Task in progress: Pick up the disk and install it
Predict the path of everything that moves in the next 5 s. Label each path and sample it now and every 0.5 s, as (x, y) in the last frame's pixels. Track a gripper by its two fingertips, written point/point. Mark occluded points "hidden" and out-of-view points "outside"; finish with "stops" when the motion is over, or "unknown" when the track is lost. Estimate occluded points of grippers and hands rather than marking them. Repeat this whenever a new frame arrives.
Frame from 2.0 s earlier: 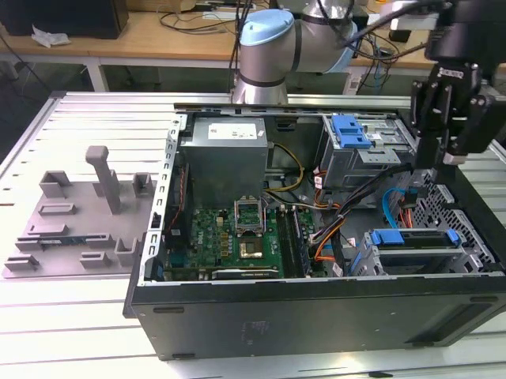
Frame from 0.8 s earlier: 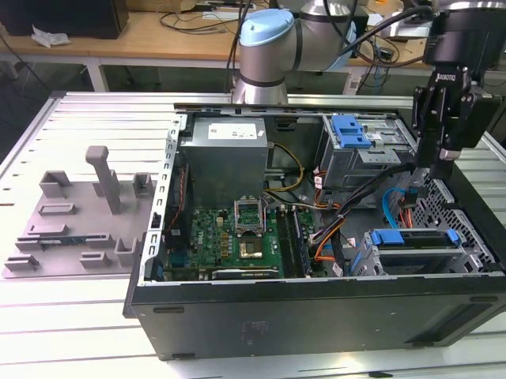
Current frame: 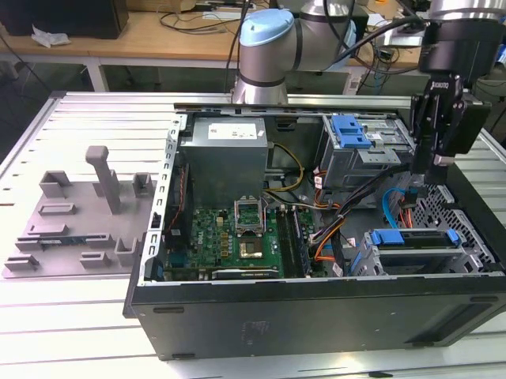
gripper: (421, 173)/(434, 182) (421, 180)/(429, 185) (418, 182)/(426, 187) (418, 182)/(426, 187) (419, 184)/(427, 189) (418, 185)/(426, 190) (418, 186)/(426, 191) (420, 188)/(425, 192) stops

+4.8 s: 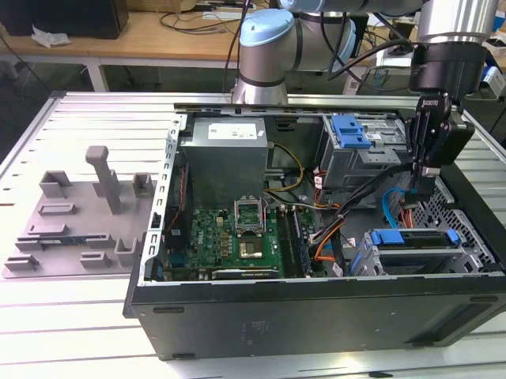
black SATA power connector with orange and red wires: (421, 193) (420, 194) (421, 194) (423, 194) (425, 192) (425, 193) (426, 192) (427, 192) (429, 195) (432, 198) (433, 204)
gripper: (421, 191)/(424, 192) (421, 192)/(423, 193) (421, 191)/(423, 193) (425, 189)/(427, 191) (427, 186)/(430, 188) (428, 186)/(430, 188) (428, 184)/(430, 186) (430, 184)/(432, 186) (432, 187)/(434, 190) (436, 195)/(439, 198) (437, 199)/(440, 203)

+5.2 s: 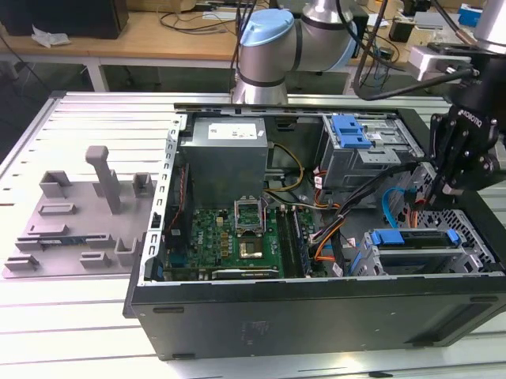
black SATA power connector with orange and red wires: (434, 206) (435, 210) (436, 213) (437, 215) (438, 216) stops
gripper: (437, 200)/(439, 203) (438, 205)/(441, 208) (439, 208)/(441, 211) (440, 209)/(442, 212) (442, 211)/(444, 215) stops

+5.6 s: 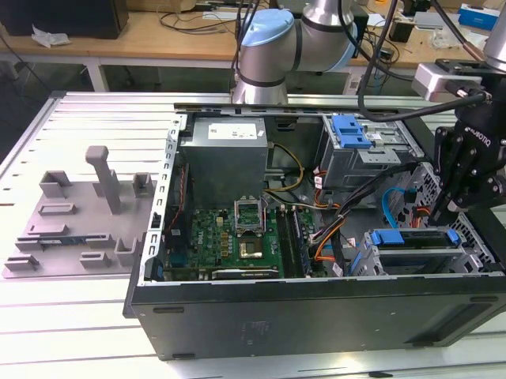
black SATA power connector with orange and red wires: (437, 220) (437, 220) (436, 221) (435, 221) (435, 222) (435, 223) (435, 224) (434, 225) (433, 226) stops
gripper: (441, 215)/(444, 218) (441, 215)/(443, 219) (440, 216)/(442, 220) (439, 217)/(442, 221) (439, 217)/(442, 221) (439, 218)/(442, 222) (439, 219)/(442, 223) (438, 220)/(441, 224) (437, 222)/(440, 226) stops

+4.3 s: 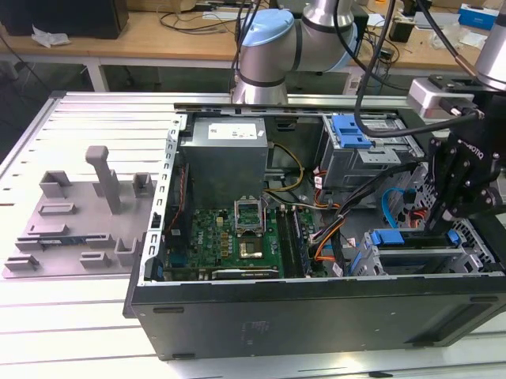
gripper: (437, 223)/(439, 226) (435, 224)/(438, 228) (435, 226)/(437, 229) (432, 221)/(440, 233) (436, 216)/(445, 228) (440, 211)/(449, 223) (440, 211)/(449, 223) (440, 211)/(449, 223) (440, 211)/(449, 223) (440, 211)/(450, 221) (432, 188)/(441, 196)

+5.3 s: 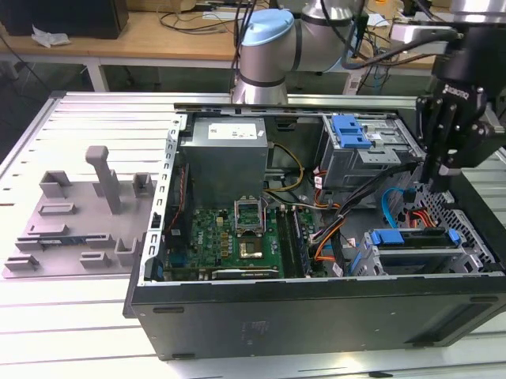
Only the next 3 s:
gripper: (428, 181)/(437, 189) (414, 180)/(422, 188) (414, 182)/(422, 190) (412, 185)/(420, 193) (410, 187)/(418, 195) stops

